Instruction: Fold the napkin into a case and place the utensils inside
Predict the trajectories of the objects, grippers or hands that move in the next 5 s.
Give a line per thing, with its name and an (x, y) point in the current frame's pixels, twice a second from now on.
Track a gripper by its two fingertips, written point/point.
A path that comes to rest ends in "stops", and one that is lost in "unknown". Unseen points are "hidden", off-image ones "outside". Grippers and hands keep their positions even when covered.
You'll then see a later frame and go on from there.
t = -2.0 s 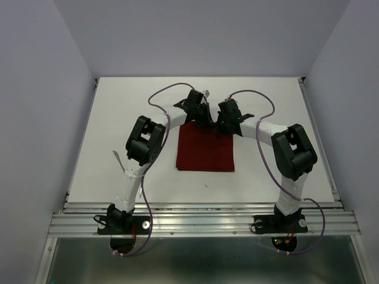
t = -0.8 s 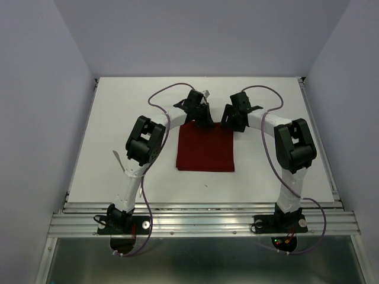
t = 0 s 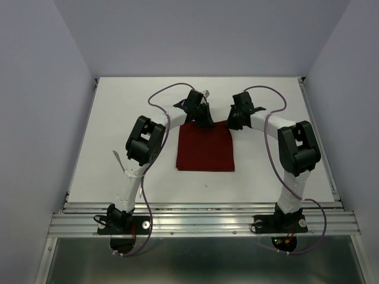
dark red cloth napkin: (205, 147) (205, 147) (202, 147) (201, 148) (200, 150) (200, 150) (201, 150) (201, 150) (202, 150) (201, 150) (196, 151)
robot's left gripper: (214, 126)/(214, 126) (214, 126)/(214, 126) (213, 126)/(213, 126) (208, 127)/(208, 127) (205, 135)/(205, 135) (207, 135)/(207, 135) (210, 135)/(210, 135) (210, 135)/(210, 135) (210, 135)/(210, 135) (208, 134)/(208, 134) (198, 136)/(198, 136)
robot's right gripper: (226, 126)/(227, 126) (222, 126)/(222, 126) (209, 123)/(209, 123) (208, 123)/(208, 123) (210, 125)/(210, 125) (210, 125)/(210, 125) (210, 125)/(210, 125) (208, 124)/(208, 124) (206, 123)/(206, 123) (205, 126)/(205, 126) (201, 129)/(201, 129)

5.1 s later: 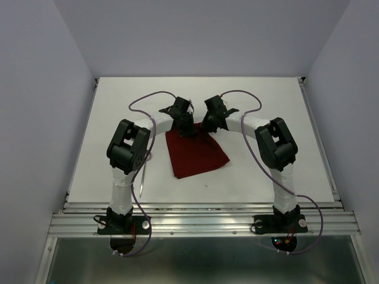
robot's left gripper: (195, 136)/(195, 136) (195, 134)/(195, 134) (196, 134)/(196, 134) (196, 134)/(196, 134) (195, 134)/(195, 134) (187, 140)/(192, 139) (192, 145)/(205, 139) (202, 150)/(213, 143) (208, 148)/(208, 148) (205, 151)/(205, 151) (202, 154)/(202, 154)
robot's right gripper: (201, 129)/(201, 129) (202, 129)/(202, 129) (197, 125)/(197, 125) stops

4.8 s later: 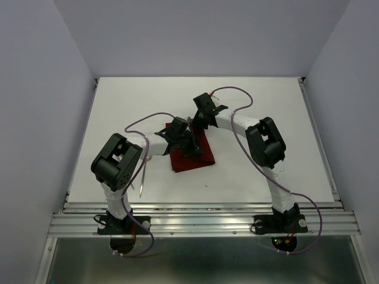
dark red cloth napkin: (189, 146) (189, 146) (189, 147) (188, 147) (186, 146) (184, 144) (183, 143) (182, 142) (179, 141) (182, 142) (189, 146)
robot's left gripper: (203, 153)/(203, 153) (201, 155)/(201, 155) (200, 156)/(200, 156) (198, 156)/(198, 156) (194, 155)/(194, 155) (192, 154)/(192, 154) (190, 153)/(190, 153) (188, 152)/(188, 152) (186, 150)/(186, 150) (185, 150)/(185, 150) (196, 155)/(196, 155)
robot's right gripper: (195, 125)/(195, 125) (192, 124)/(196, 126) (193, 128)/(201, 131) (205, 126)/(214, 130) (204, 138)/(213, 142) (199, 140)/(206, 143) (199, 141)/(203, 144) (195, 142)/(199, 144) (192, 145)/(195, 147) (193, 148)/(193, 148) (204, 154)/(204, 154)

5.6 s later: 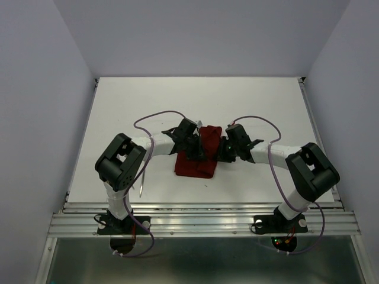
dark red cloth napkin: (198, 151) (198, 150) (197, 149) (196, 148) (195, 148) (194, 148) (193, 147) (191, 146) (191, 146) (200, 151) (205, 154)
robot's left gripper: (206, 158)/(206, 158) (203, 160)/(203, 160) (201, 159)/(201, 159) (200, 158)/(200, 158) (200, 158)/(200, 158) (200, 158)/(200, 158) (199, 157)/(200, 157) (189, 143)/(198, 141) (183, 139)/(183, 139) (192, 144)/(192, 144) (195, 137)/(196, 137)
robot's right gripper: (214, 158)/(217, 159) (217, 156)/(223, 158) (221, 134)/(221, 134) (221, 126)/(221, 126) (217, 126)/(217, 126) (212, 125)/(212, 125) (208, 124)/(208, 124) (208, 124)/(208, 124) (208, 124)/(208, 124) (213, 127)/(213, 127) (215, 129)/(215, 129)

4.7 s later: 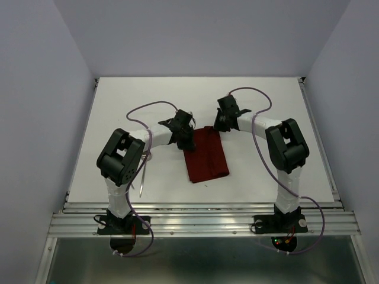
robot's left gripper: (194, 149)/(194, 149) (195, 131)/(206, 129) (199, 134)/(209, 132) (203, 132)/(210, 130) (205, 132)/(207, 132) (205, 131)/(205, 131) (205, 131)/(205, 131) (202, 131)/(204, 131) (198, 130)/(205, 128) (198, 129)/(203, 128) (201, 129)/(201, 129)
robot's right gripper: (215, 129)/(215, 129) (215, 129)/(215, 129) (215, 129)/(215, 129) (215, 129)/(215, 129) (214, 128)/(214, 128) (215, 127)/(216, 128) (210, 123)/(211, 124) (206, 127)/(207, 128) stops

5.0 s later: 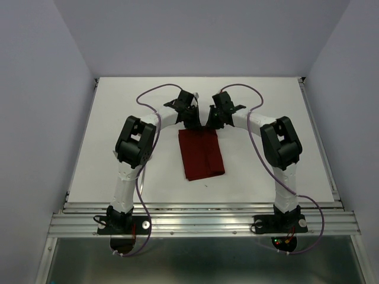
robot's right gripper: (205, 127)/(206, 128) (212, 125)/(213, 126) (217, 154)/(217, 154) (217, 153)/(217, 153) (213, 169)/(213, 169) (212, 138)/(212, 138) (209, 144)/(209, 144) (211, 158)/(211, 158) (212, 172)/(212, 172) (212, 158)/(212, 158) (212, 124)/(212, 124)

